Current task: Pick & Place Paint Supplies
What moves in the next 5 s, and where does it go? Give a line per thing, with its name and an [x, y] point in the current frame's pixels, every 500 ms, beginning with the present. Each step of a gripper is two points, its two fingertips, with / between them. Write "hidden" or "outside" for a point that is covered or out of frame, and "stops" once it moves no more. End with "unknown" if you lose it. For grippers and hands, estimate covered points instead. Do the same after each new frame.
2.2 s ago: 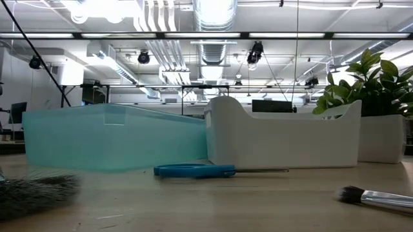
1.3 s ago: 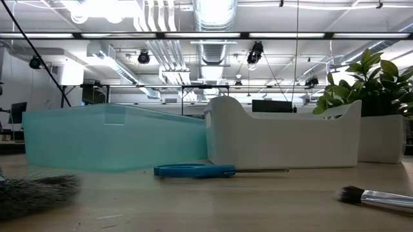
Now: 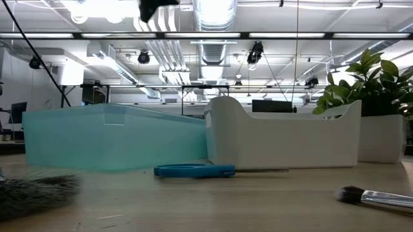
small paint bottle: hidden [171, 9] [136, 2] hidden hidden [190, 0] [200, 0] [202, 0] [203, 0] [203, 0] [212, 2]
robot's left gripper: [180, 0]/outside outside outside outside outside outside outside outside outside outside [195, 5]/outside

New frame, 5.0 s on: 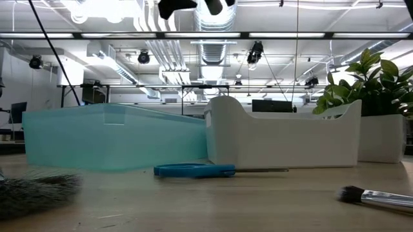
small paint bottle: [212, 2] [231, 25] [250, 49] [259, 81] [258, 100] [259, 103] [257, 109] [254, 113] [253, 122] stops
robot's left gripper: [195, 5]/outside [180, 0]/outside outside outside outside outside [186, 3]/outside [186, 9]/outside stops
robot's right gripper: outside outside [246, 27]/[247, 32] [255, 62]/[256, 66] [250, 81]/[250, 84] [258, 82]/[255, 85] [251, 93]/[248, 95] [250, 97]/[246, 98] [249, 108]/[245, 109] [250, 107]/[243, 110] [250, 81]/[242, 88]

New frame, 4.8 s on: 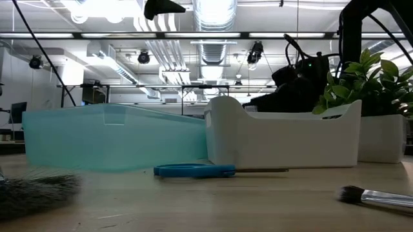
robot's left gripper: [185, 10]/outside [185, 10]/outside [183, 6]/outside [167, 16]/outside [161, 26]/[174, 8] [171, 20]/outside [174, 15]/outside stops
robot's right gripper: [250, 101]/[242, 106] [257, 49]/[251, 58] [264, 44]/[268, 61] [292, 50]/[304, 64] [292, 53]/[305, 67] [296, 81]/[312, 91] [318, 135]/[340, 139] [312, 145]/[333, 150] [313, 146]/[325, 149] [319, 153]/[329, 156] [311, 153]/[320, 156]

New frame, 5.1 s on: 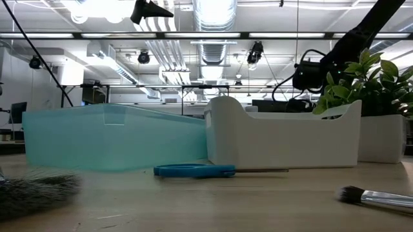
dark paintbrush: hidden hidden [299, 113] [281, 59] [226, 59] [171, 60] [136, 64] [132, 70] hidden hidden hidden
robot's left gripper: [174, 15]/outside [174, 15]/outside [174, 15]/outside [172, 15]/outside [166, 14]/outside outside outside outside outside [141, 5]/outside [103, 31]/[99, 10]
robot's right gripper: [310, 155]/[319, 158] [311, 156]/[311, 156] [303, 108]/[303, 108] [283, 59]/[283, 59] [223, 43]/[223, 43] [167, 58]/[167, 59] [145, 71]/[145, 71] [145, 70]/[145, 71] [144, 69]/[147, 74] [148, 31]/[157, 46] outside/[192, 0]

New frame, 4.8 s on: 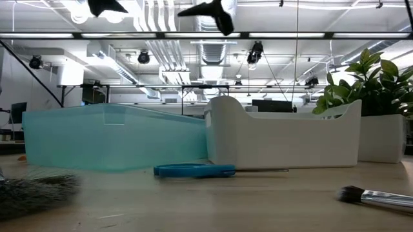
robot's left gripper: [130, 14]/outside [70, 39]/[51, 20] [45, 101]/[7, 94] [46, 124]/[11, 123] [62, 108]/[66, 101] [32, 125]/[65, 123] [38, 153]/[62, 149] [15, 153]/[37, 151] [14, 161]/[37, 157] [13, 168]/[28, 166] [38, 154]/[38, 154]
robot's right gripper: outside/[178, 14] outside outside outside outside outside outside outside outside outside outside

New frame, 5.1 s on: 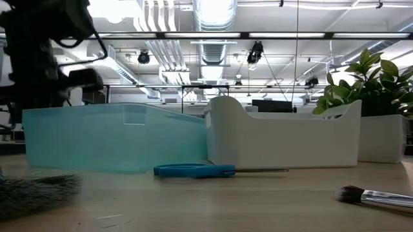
orange-tipped paintbrush: hidden [108, 53] [124, 77] hidden hidden hidden hidden hidden hidden hidden hidden
robot's left gripper: [49, 140]/[49, 139] [112, 55]/[112, 55] [114, 81]/[117, 76] [112, 82]/[125, 63] [140, 93]/[140, 93] [148, 115]/[149, 115] [137, 124]/[137, 124] [133, 125]/[133, 125] [143, 107]/[143, 107] [49, 90]/[49, 90] [4, 118]/[4, 118]

